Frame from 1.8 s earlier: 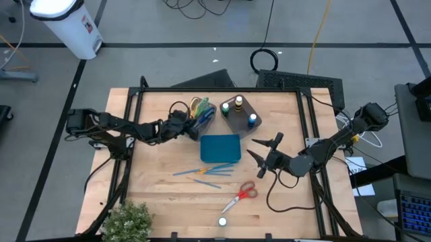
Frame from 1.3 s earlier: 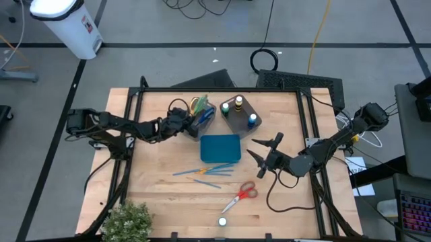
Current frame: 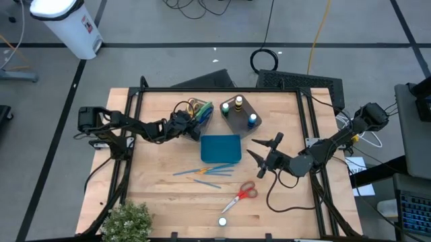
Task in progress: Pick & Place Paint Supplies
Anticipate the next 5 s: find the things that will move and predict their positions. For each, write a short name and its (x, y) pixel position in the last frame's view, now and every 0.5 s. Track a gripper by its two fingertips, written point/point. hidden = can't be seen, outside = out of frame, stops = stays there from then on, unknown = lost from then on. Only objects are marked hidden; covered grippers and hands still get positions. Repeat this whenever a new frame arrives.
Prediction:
robot's left gripper: (196, 120)/(199, 122) (195, 118)/(202, 124) (193, 117)/(201, 123) (197, 117)/(204, 124) (201, 122)/(207, 131) (205, 125)/(209, 135) stops
robot's right gripper: (247, 149)/(251, 140) (247, 149)/(251, 140) (247, 149)/(251, 140) (247, 149)/(251, 140) (247, 149)/(251, 140) (247, 149)/(251, 140) (241, 167)/(241, 157) (241, 171)/(240, 161) (253, 169)/(252, 159) (257, 154)/(257, 145) (266, 135)/(270, 127)

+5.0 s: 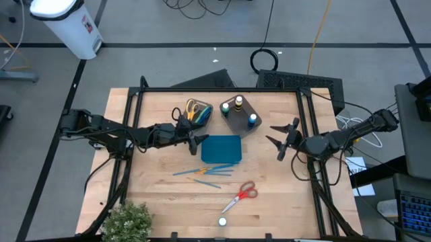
robot's left gripper: (204, 125)/(209, 135) (204, 125)/(209, 135) (204, 125)/(209, 135) (204, 125)/(209, 135) (204, 125)/(209, 135) (204, 125)/(209, 135) (204, 125)/(209, 135) (204, 125)/(209, 135) (206, 131)/(210, 141) (207, 170)/(202, 184) (213, 198)/(207, 211)
robot's right gripper: (266, 135)/(270, 127) (271, 132)/(275, 125) (269, 140)/(271, 132) (271, 154)/(269, 145) (272, 160)/(269, 151) (264, 166)/(261, 157) (253, 176)/(250, 167) (245, 191)/(241, 182) (244, 194)/(240, 185) (249, 190)/(245, 180) (250, 190)/(246, 180)

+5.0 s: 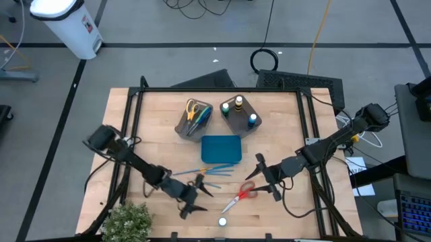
teal paint bottle with white cap: (222, 222) (222, 222) (222, 222) (223, 222) (223, 222) (223, 222) (225, 202) (228, 177) (231, 163) (233, 166) (235, 168)
robot's left gripper: (213, 198)/(207, 211) (222, 207)/(215, 220) (222, 211)/(215, 224) (226, 215)/(219, 228) (226, 217)/(218, 228) (226, 219)/(221, 226) (228, 212)/(225, 219) (226, 187)/(222, 195) (231, 156)/(231, 163) (231, 163)/(231, 171) (238, 167)/(237, 174)
robot's right gripper: (250, 190)/(246, 180) (250, 190)/(246, 180) (250, 190)/(246, 180) (250, 190)/(246, 180) (250, 190)/(246, 180) (250, 190)/(246, 180) (250, 190)/(246, 180) (250, 180)/(248, 170) (255, 175)/(253, 165) (246, 173)/(245, 163) (237, 166)/(237, 155)

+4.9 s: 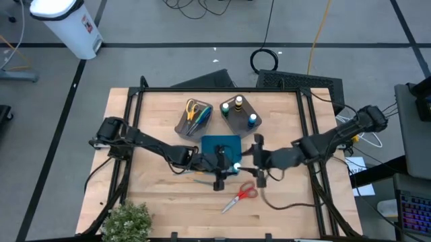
teal paint bottle with white cap: (235, 168) (235, 168) (235, 168) (235, 167) (235, 167) (234, 166) (234, 165) (243, 161) (251, 159) (252, 158) (246, 153)
robot's left gripper: (237, 166)/(237, 173) (236, 166)/(236, 173) (236, 166)/(236, 173) (235, 166)/(235, 173) (235, 165)/(235, 172) (234, 165)/(235, 175) (231, 157)/(232, 175) (232, 154)/(231, 173) (218, 149)/(216, 169) (206, 143)/(204, 163) (190, 136)/(189, 155)
robot's right gripper: (238, 168)/(238, 157) (237, 172)/(236, 159) (236, 171)/(235, 158) (234, 170)/(234, 159) (234, 169)/(235, 160) (235, 167)/(235, 162) (235, 166)/(235, 162) (243, 164)/(244, 159) (253, 160)/(254, 155) (253, 160)/(254, 155) (248, 153)/(249, 148)

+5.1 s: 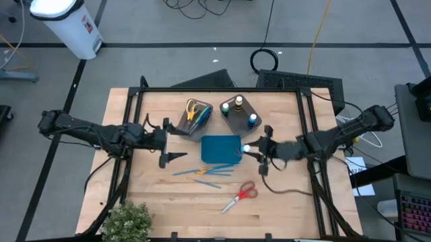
teal paint bottle with white cap: (244, 150) (242, 129) (241, 122) (242, 123) (242, 126) (243, 128) stops
robot's right gripper: (244, 151)/(245, 146) (241, 122)/(242, 118) (240, 122)/(242, 118) (242, 121)/(244, 118) (244, 124)/(246, 121) (244, 126)/(245, 123) (243, 129)/(244, 125) (243, 129)/(244, 125) (239, 129)/(241, 126) (239, 130)/(241, 125) (238, 130)/(242, 121)

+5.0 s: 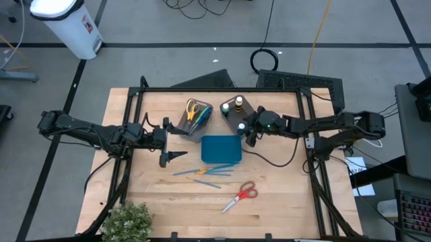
red-handled scissors: (241, 196) (241, 196) (241, 196) (241, 196) (241, 196) (241, 196) (240, 196) (240, 194) (242, 192) (236, 182) (233, 173)
robot's left gripper: (189, 134)/(188, 152) (189, 134)/(188, 152) (189, 134)/(188, 152) (189, 134)/(188, 152) (189, 134)/(188, 152) (189, 134)/(188, 152) (190, 135)/(189, 153) (191, 135)/(190, 153) (191, 132)/(190, 151) (203, 142)/(200, 159) (219, 152)/(219, 163)
robot's right gripper: (238, 130)/(242, 121) (238, 145)/(239, 134) (245, 178)/(241, 165) (250, 201)/(244, 189) (252, 199)/(247, 188) (251, 194)/(248, 186) (251, 191)/(249, 185) (250, 189)/(249, 186) (249, 188)/(249, 185) (244, 176)/(243, 174) (242, 167)/(241, 165)

